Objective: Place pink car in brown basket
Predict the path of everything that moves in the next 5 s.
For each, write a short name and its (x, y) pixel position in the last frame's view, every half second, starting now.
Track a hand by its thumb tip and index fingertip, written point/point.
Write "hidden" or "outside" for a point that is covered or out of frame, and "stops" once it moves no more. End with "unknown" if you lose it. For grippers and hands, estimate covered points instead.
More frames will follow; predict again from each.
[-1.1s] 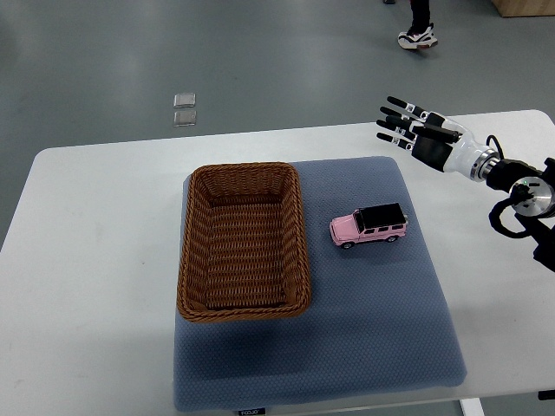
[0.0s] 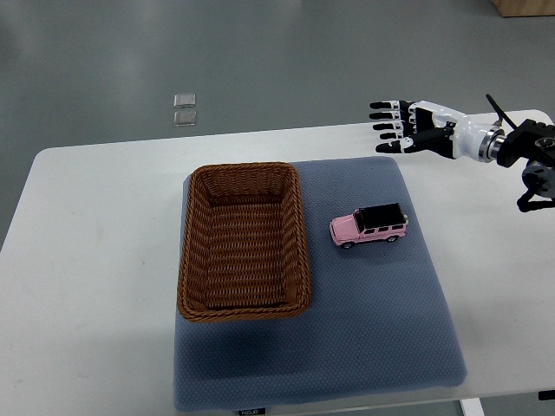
pink toy car: (369, 226) (369, 226) (369, 226) (367, 225) (364, 221) (363, 212) (363, 204) (354, 185) (297, 175) (251, 198) (245, 215)
white and black robot hand: (376, 149)/(370, 105) (380, 207)/(338, 168) (388, 226)/(348, 182) (394, 230)/(355, 191) (395, 225)/(359, 193) (395, 217)/(362, 187) (395, 209)/(366, 180) (387, 191)/(360, 162) (330, 182)/(304, 150) (284, 202)/(256, 167) (281, 214)/(241, 173)

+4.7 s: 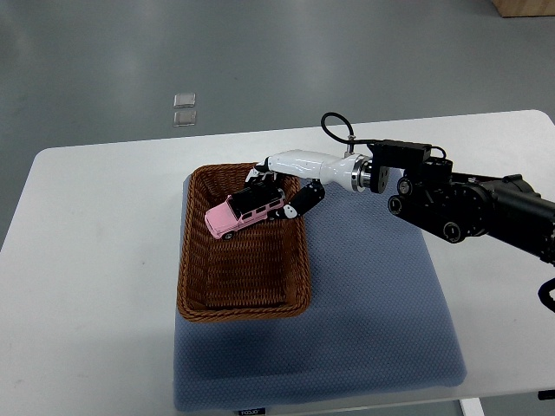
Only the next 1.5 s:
white and black robot hand: (277, 214)/(249, 179) (283, 213)/(236, 168) (303, 174)/(282, 119) (379, 141)/(350, 111)

